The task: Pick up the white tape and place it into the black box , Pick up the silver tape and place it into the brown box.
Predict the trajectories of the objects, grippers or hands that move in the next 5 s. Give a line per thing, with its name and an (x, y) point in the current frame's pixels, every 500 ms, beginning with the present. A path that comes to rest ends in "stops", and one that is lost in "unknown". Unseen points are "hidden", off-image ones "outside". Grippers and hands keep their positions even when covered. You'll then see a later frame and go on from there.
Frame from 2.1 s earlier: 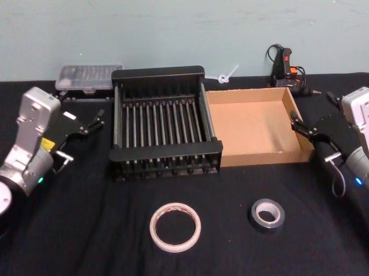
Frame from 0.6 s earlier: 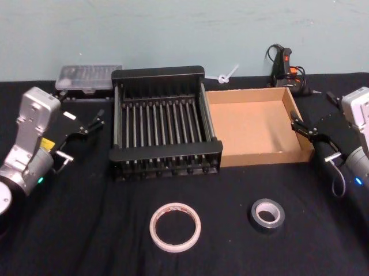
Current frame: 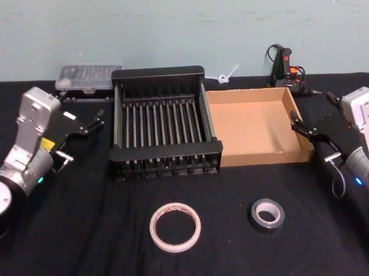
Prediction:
robot's right gripper: (313, 107) (313, 107) (306, 110) (293, 132) (292, 155) (284, 179) (281, 195) (282, 200) stops

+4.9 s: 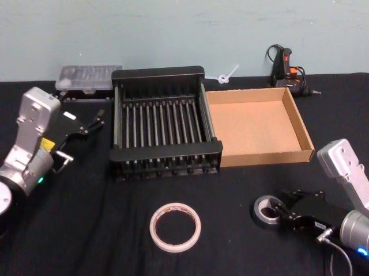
silver tape roll: (269, 212) (271, 197) (272, 182) (270, 157) (267, 126) (262, 102) (252, 111) (249, 117) (249, 119) stops
robot's right gripper: (281, 201) (283, 201) (283, 184) (287, 138) (287, 101) (274, 95) (265, 104) (265, 103) (265, 102) (265, 103) (265, 106)

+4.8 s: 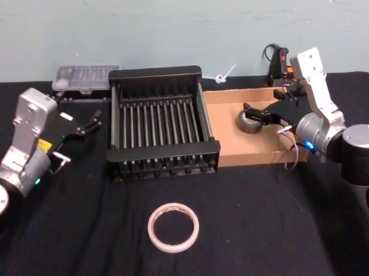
robot's right gripper: (265, 103) (266, 118) (267, 145) (242, 170) (206, 189) (188, 203) (185, 214) (186, 213) (186, 209) stops

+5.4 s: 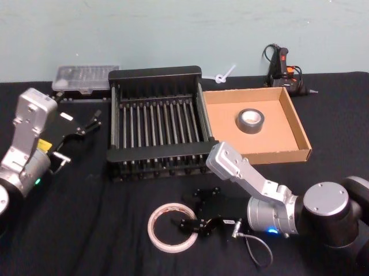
white tape roll: (174, 228) (175, 231) (179, 217) (183, 204) (181, 172) (177, 136) (174, 99) (171, 105) (172, 121) (173, 128) (173, 128)
robot's right gripper: (187, 209) (188, 209) (189, 208) (195, 187) (201, 146) (200, 106) (194, 88) (188, 94) stops

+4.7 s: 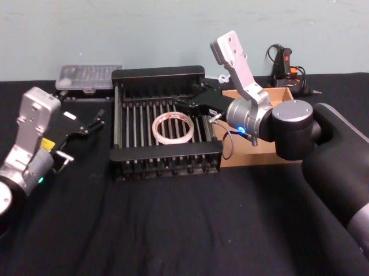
robot's right gripper: (187, 96) (187, 96) (190, 94) (218, 83) (266, 80) (286, 94) (286, 99) stops

